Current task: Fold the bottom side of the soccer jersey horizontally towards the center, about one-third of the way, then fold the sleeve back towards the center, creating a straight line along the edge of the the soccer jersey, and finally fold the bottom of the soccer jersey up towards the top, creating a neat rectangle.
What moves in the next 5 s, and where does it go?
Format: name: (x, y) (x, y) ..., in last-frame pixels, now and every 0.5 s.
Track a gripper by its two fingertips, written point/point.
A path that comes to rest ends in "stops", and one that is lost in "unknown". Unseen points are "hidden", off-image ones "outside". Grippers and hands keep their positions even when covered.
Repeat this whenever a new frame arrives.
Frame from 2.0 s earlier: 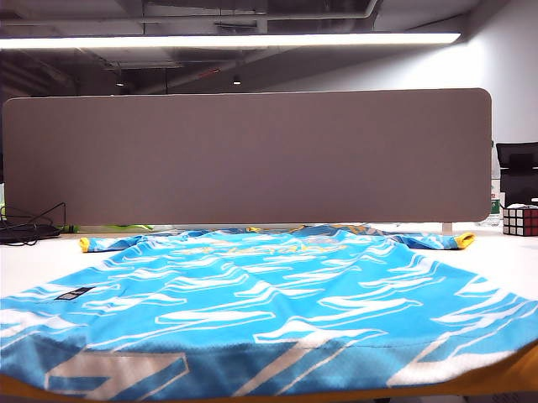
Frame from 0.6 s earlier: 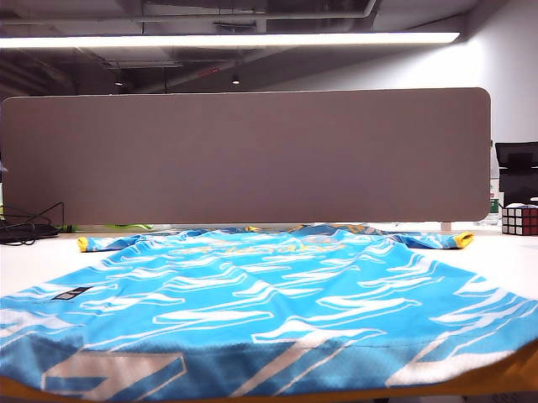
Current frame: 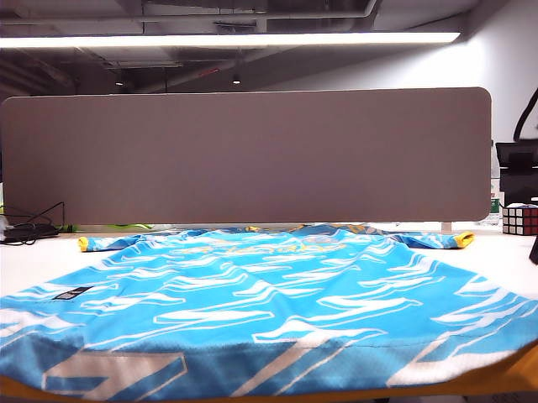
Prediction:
blue patterned soccer jersey: (269, 306) (269, 306) (269, 306) (269, 306) (269, 306) (269, 303) (269, 255) (269, 231) (282, 268) (277, 274) (277, 274)
robot's left gripper: outside outside outside/(29, 287) outside/(39, 289) outside/(37, 297) (20, 314)/(25, 309) outside (26, 106)/(30, 100) (117, 208)/(136, 175) (76, 196)/(113, 170) (29, 242)/(77, 223)
robot's right gripper: (536, 260)/outside outside (530, 294)/outside (504, 293)/outside (482, 294)/(528, 329) (500, 305)/(504, 308) outside (504, 97)/(507, 100) (413, 181)/(428, 194) (471, 153)/(503, 171) (529, 219)/outside

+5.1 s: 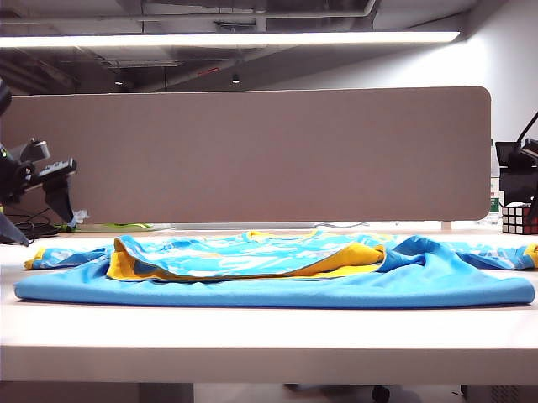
robot's left gripper: (27, 245)/(75, 227) (39, 265)/(85, 246) (67, 265)/(99, 248) (102, 258)/(105, 256) (142, 197)/(145, 196) (205, 221)/(208, 220) (154, 244)/(184, 250) (85, 223)/(126, 208) (32, 279)/(82, 253) (26, 304)/(77, 278) (36, 304)/(86, 274)
robot's right gripper: (531, 222)/outside (525, 248)/outside (496, 250)/(530, 267) (500, 262)/(503, 264) (440, 200)/(442, 202) (344, 222)/(347, 223) (341, 229)/(373, 240) (452, 170)/(490, 188) (509, 211)/outside (522, 264)/outside (487, 272)/(530, 308)

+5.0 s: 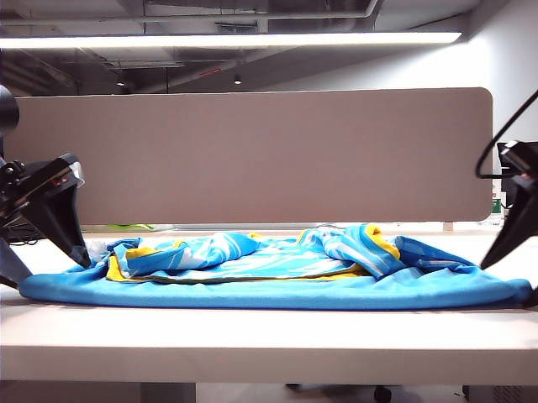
blue patterned soccer jersey: (276, 273) (275, 273) (271, 270) (266, 234) (260, 217) (252, 234) (253, 259) stops
robot's left gripper: (36, 304)/(86, 274) (54, 303)/(61, 299) (36, 271)/(41, 268) outside (21, 139)/(26, 136) (113, 165)/(117, 163) (104, 149)/(134, 132) (88, 41)/(92, 38) outside outside outside
robot's right gripper: (486, 272)/(529, 308) (496, 300)/(500, 303) (512, 258)/(516, 260) outside (494, 132)/(497, 134) (417, 169)/(419, 171) (394, 111)/(414, 132) (423, 16)/(425, 18) outside outside outside

